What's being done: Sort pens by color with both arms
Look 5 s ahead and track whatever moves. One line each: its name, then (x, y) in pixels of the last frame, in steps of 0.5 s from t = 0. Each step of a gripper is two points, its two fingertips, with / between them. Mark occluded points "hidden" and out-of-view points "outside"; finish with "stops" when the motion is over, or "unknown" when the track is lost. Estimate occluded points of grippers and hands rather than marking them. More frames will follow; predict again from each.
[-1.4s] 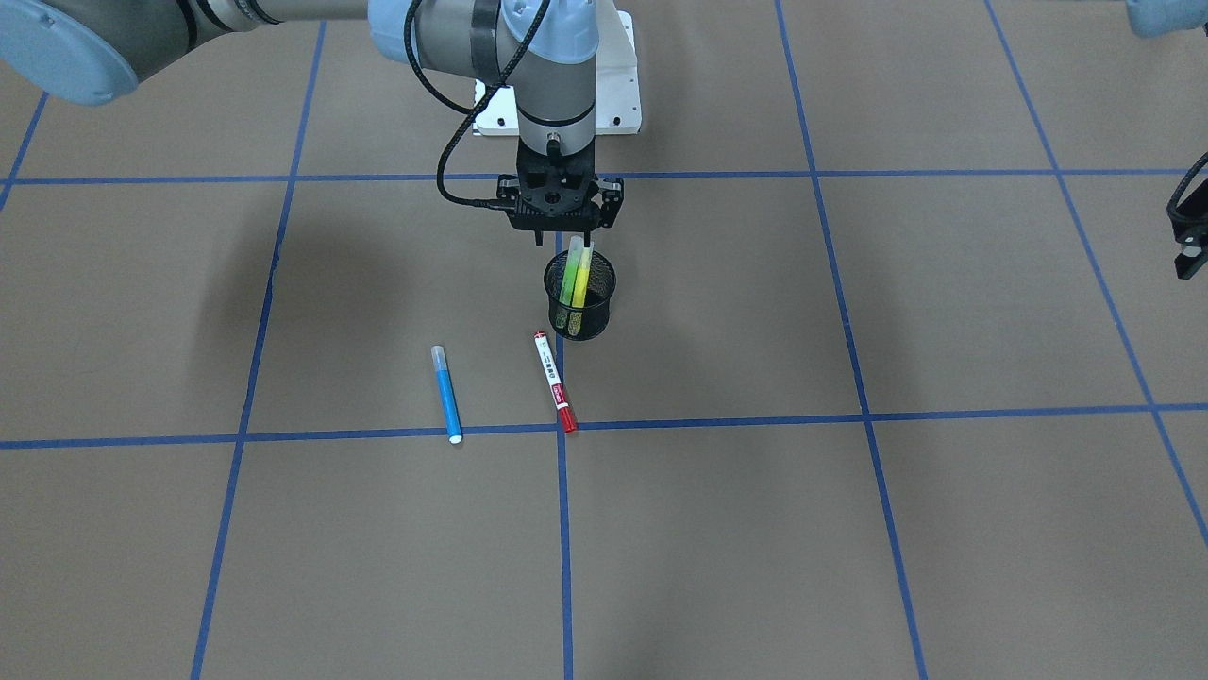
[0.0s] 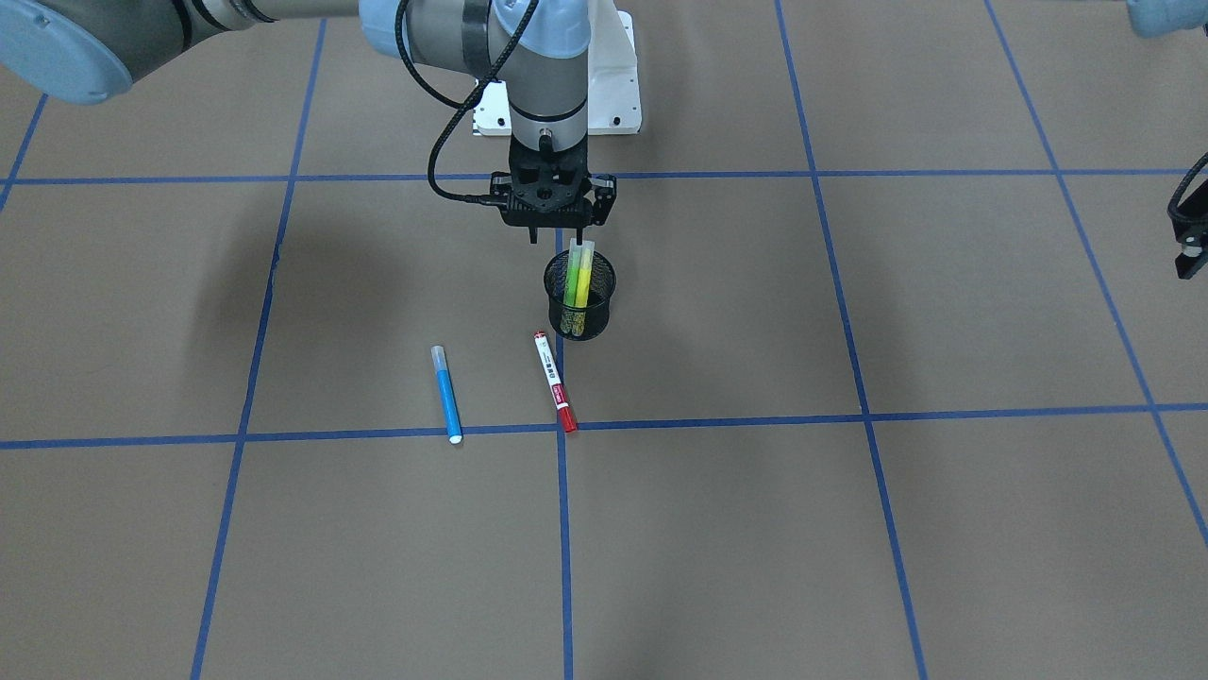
robot's right gripper: (578, 242)/(537, 241) (580, 241)/(538, 240) (581, 241)/(539, 240) (581, 243)/(539, 241) (580, 243)/(538, 242) (581, 243)/(539, 242) (579, 246)/(537, 245) (573, 248)/(544, 248) (577, 255)/(550, 255) stops

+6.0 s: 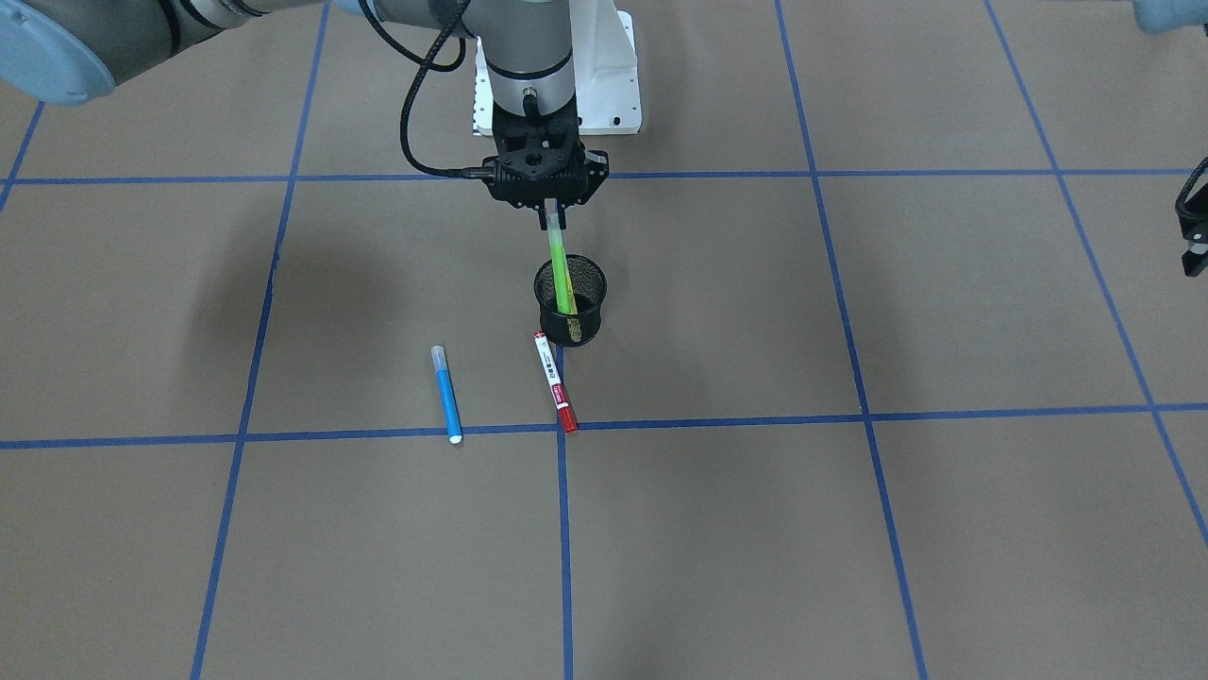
green marker pen: (559, 263) (560, 256) (562, 249) (591, 333) (598, 379) (596, 405) (593, 430) stops
robot's left gripper: outside/(1191, 271) outside/(1170, 261) stops
robot's right gripper: (561, 226)/(548, 227) (559, 193)/(544, 194) (569, 217)/(554, 219) (596, 292)/(582, 295) (607, 360)/(593, 362) (601, 390)/(587, 392) (592, 397)/(579, 399) (592, 391)/(579, 394) (594, 390)/(577, 393) (607, 384)/(564, 393) (575, 365)/(501, 380)

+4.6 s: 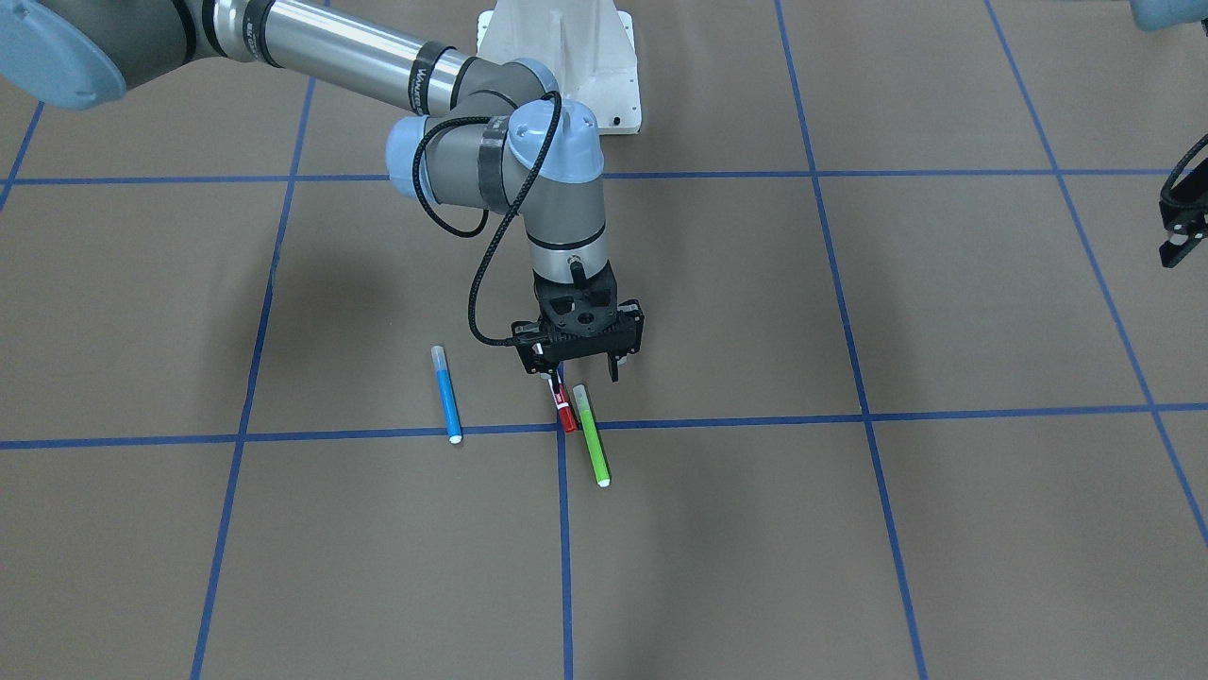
robot's left gripper: outside/(1168, 262) outside/(1160, 265) (1179, 264)/(1069, 261) (994, 250)/(899, 256) (842, 234)/(756, 248) (720, 225)/(641, 247) (647, 232)/(573, 253) (610, 238)/(542, 258) (591, 249)/(538, 264) (579, 255)/(548, 265) (574, 256)/(550, 263)
robot's right gripper: (608, 381)/(560, 391) (549, 358)/(474, 372) (430, 334)/(349, 348) (321, 334)/(235, 350) (216, 340)/(125, 359) (149, 338)/(56, 360) (59, 338)/outside (27, 342)/outside stops

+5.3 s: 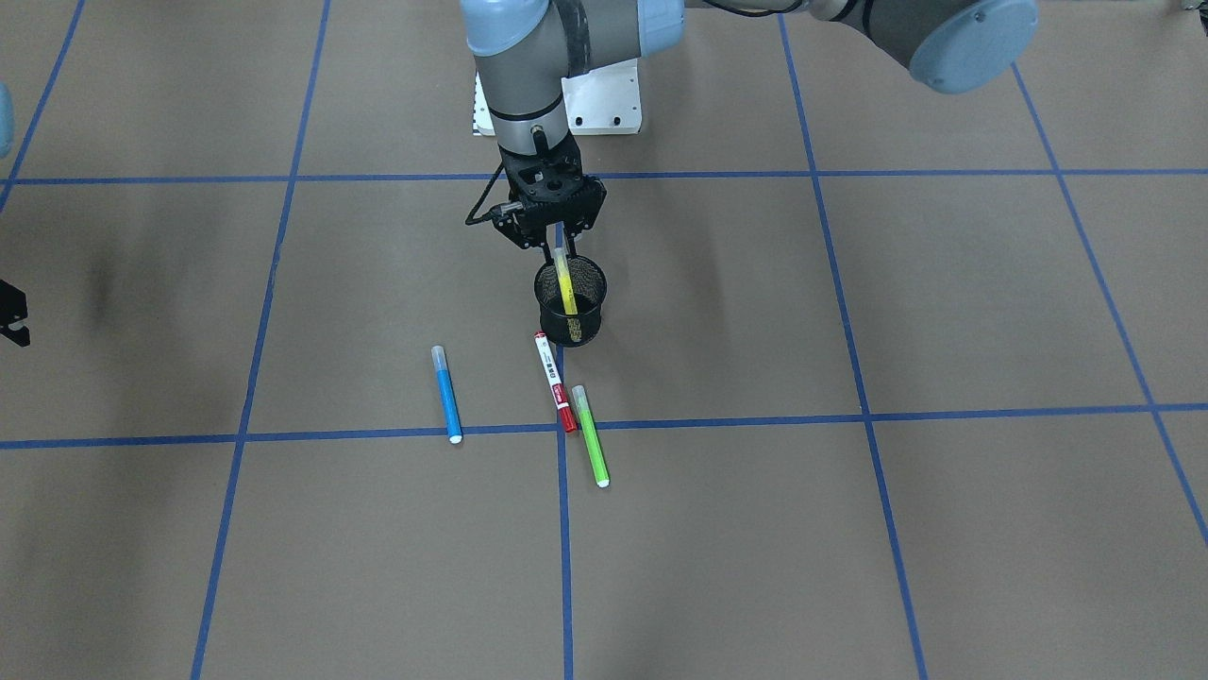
yellow marker pen: (568, 295) (568, 291) (572, 277) (584, 243) (596, 209) (641, 237) (689, 271) (721, 305) (692, 335) (664, 366) (647, 392)
robot's left gripper: (571, 257)/(552, 263) (568, 258)/(557, 262) (567, 243)/(555, 246) (577, 204)/(563, 207) (597, 175)/(583, 177) (639, 178)/(623, 179) (700, 214)/(683, 215) (762, 272)/(745, 274) (736, 301)/(720, 303) (667, 324)/(653, 327) (639, 350)/(626, 353)

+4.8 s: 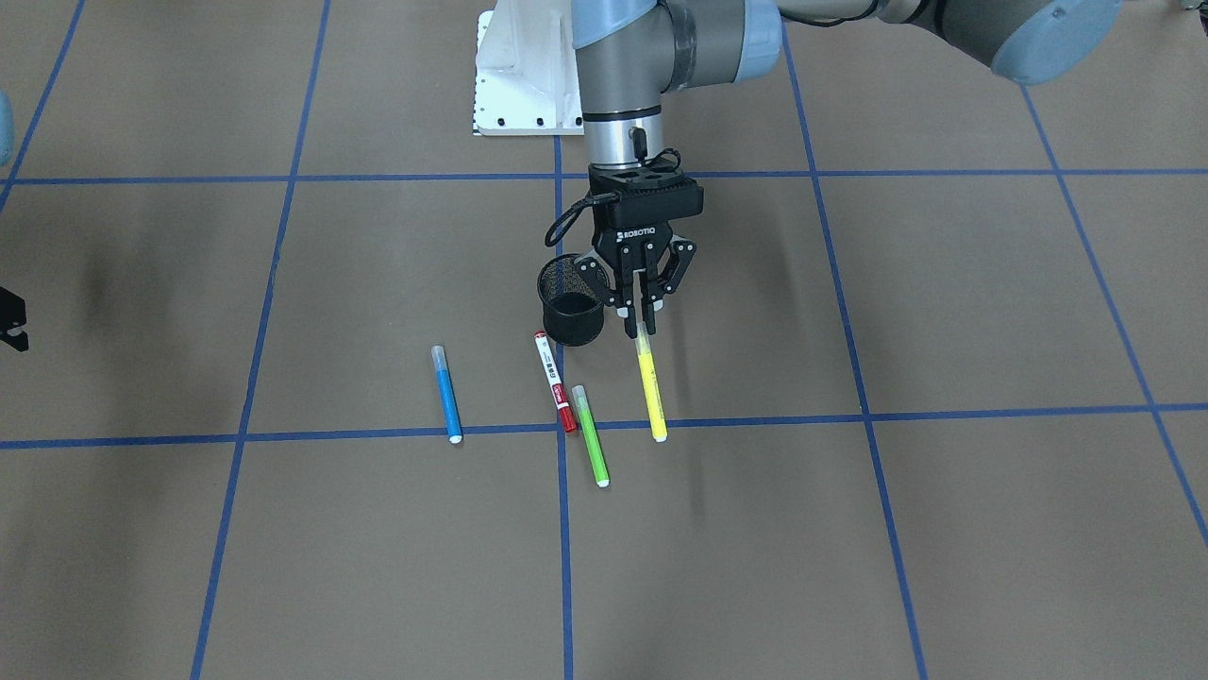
yellow marker pen: (649, 382) (644, 402) (639, 421) (635, 424) stops
robot's left gripper: (648, 335)/(635, 338) (637, 361)/(624, 363) (636, 379)/(623, 382) (630, 384)/(613, 388) (643, 376)/(596, 386) (668, 337)/(591, 346) (776, 279)/(688, 286) (972, 287)/(871, 287) outside/(1101, 310) outside outside
robot's right gripper: (22, 345)/outside (22, 346)/outside (23, 346)/outside (23, 347)/outside (23, 347)/outside (23, 347)/outside outside outside outside outside outside

